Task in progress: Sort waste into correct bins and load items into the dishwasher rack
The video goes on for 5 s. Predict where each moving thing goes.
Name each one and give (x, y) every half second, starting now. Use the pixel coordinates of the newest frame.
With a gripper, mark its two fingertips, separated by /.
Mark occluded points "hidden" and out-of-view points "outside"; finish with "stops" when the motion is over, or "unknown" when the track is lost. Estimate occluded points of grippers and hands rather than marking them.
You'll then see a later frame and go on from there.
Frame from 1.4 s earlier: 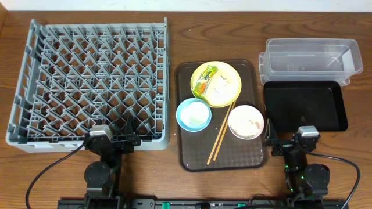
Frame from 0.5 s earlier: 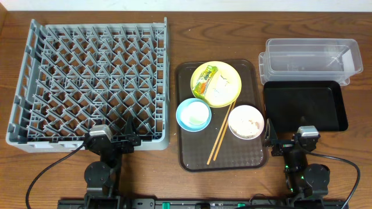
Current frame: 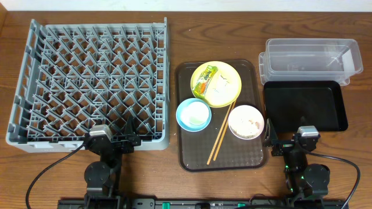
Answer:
crumpled white napkin: (221, 87) (221, 87) (221, 87) (221, 87) (221, 87) (221, 87) (221, 87) (221, 87) (221, 87) (274, 43) (297, 37)
robot's right gripper: (270, 120)/(301, 119) (270, 120)/(301, 119) (270, 119)/(301, 118) (270, 119)/(301, 118) (275, 106)/(307, 106) (259, 91)/(288, 88) (228, 75)/(243, 71) (214, 94)/(225, 92) (220, 96)/(221, 96) (272, 45)/(272, 45) (294, 47)/(295, 47)

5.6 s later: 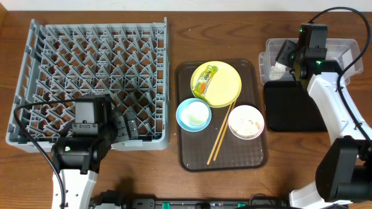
yellow-green snack wrapper: (205, 81) (205, 81) (205, 81) (205, 81) (225, 61) (283, 45) (297, 51) (299, 63) (301, 70) stops
robot's right gripper: (284, 49)/(298, 55) (229, 58)/(243, 59) (201, 79)/(213, 79) (209, 82)/(209, 82) (226, 67)/(226, 67) (295, 43)/(295, 43) (316, 47)/(316, 47) (303, 47)/(313, 56) (261, 74)/(272, 76) (228, 116)/(240, 112) (228, 129)/(234, 127)

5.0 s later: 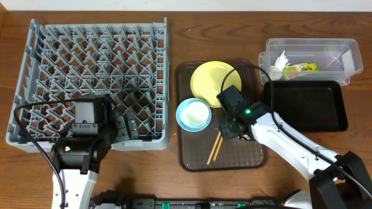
pinkish-white bowl: (246, 122) (246, 122) (244, 111) (272, 101) (292, 100) (298, 98) (311, 98) (327, 100) (296, 93) (313, 97) (306, 95)
leftover rice: hidden hidden hidden hidden (295, 107) (299, 111) (305, 114) (314, 114) stops
robot's right gripper: (228, 129)/(234, 127) (232, 129)/(232, 129) (231, 110)/(231, 110) (269, 95)/(269, 95) (291, 91)/(291, 91) (299, 91)/(299, 91) (320, 92)/(320, 92) (335, 95)/(335, 95) (304, 87)/(304, 87) (321, 91)/(321, 91) (311, 88)/(311, 88)

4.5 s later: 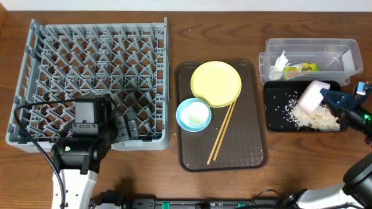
pinkish-white bowl: (313, 97) (306, 95) (299, 93) (299, 91) (299, 92) (284, 89) (249, 80) (220, 77) (214, 81) stops
robot's right gripper: (321, 91)/(321, 91) (311, 88)/(311, 88) (307, 86)/(307, 86) (308, 85)/(308, 85) (308, 85)/(308, 85) (293, 84)/(293, 84) (242, 82)/(242, 82) (211, 85)/(211, 85) (204, 93)/(213, 88) (207, 100)/(214, 96) (201, 109)/(207, 106)

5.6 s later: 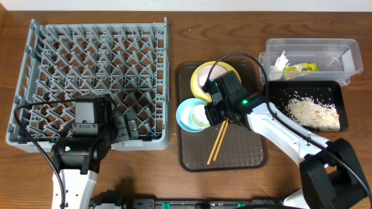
white cup: (201, 116) (210, 94) (207, 86) (195, 92) (196, 91) (198, 89) (190, 84) (176, 79) hidden hidden (117, 111)
robot's left gripper: (102, 127)/(133, 121) (103, 127)/(133, 121) (153, 95)/(171, 92) (185, 94)/(190, 91) (201, 96)/(204, 93) (201, 93)/(205, 90) (200, 90)/(205, 90) (171, 84)/(182, 82) (108, 102)/(126, 96) (104, 114)/(122, 108) (103, 120)/(127, 112)
robot's right gripper: (207, 112)/(208, 112) (221, 86)/(221, 86) (212, 81)/(212, 81) (200, 84)/(200, 84) (199, 84)/(199, 84) (199, 83)/(199, 83) (199, 84)/(200, 82) (215, 90)/(217, 90) (241, 105)/(242, 105) (255, 102)/(256, 102) (245, 103)/(266, 100)

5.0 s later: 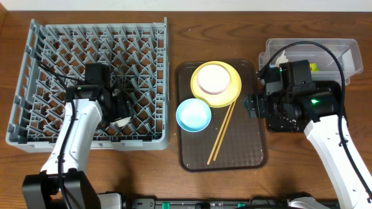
light blue bowl: (194, 115) (194, 115) (194, 115) (194, 115) (194, 115) (194, 114) (173, 90) (141, 73) (124, 74) (119, 75) (118, 75)
robot's left gripper: (103, 120)/(127, 112) (101, 112)/(126, 103) (147, 98)/(171, 100) (189, 115)/(210, 125) (200, 126)/(213, 134) (206, 129)/(207, 129) (189, 92)/(190, 92) (138, 65)/(138, 65) (122, 68)/(122, 68) (116, 68)/(116, 68) (113, 69)/(114, 68)
robot's right gripper: (245, 103)/(266, 100) (240, 100)/(264, 95) (252, 98)/(274, 98) (261, 98)/(286, 101) stops

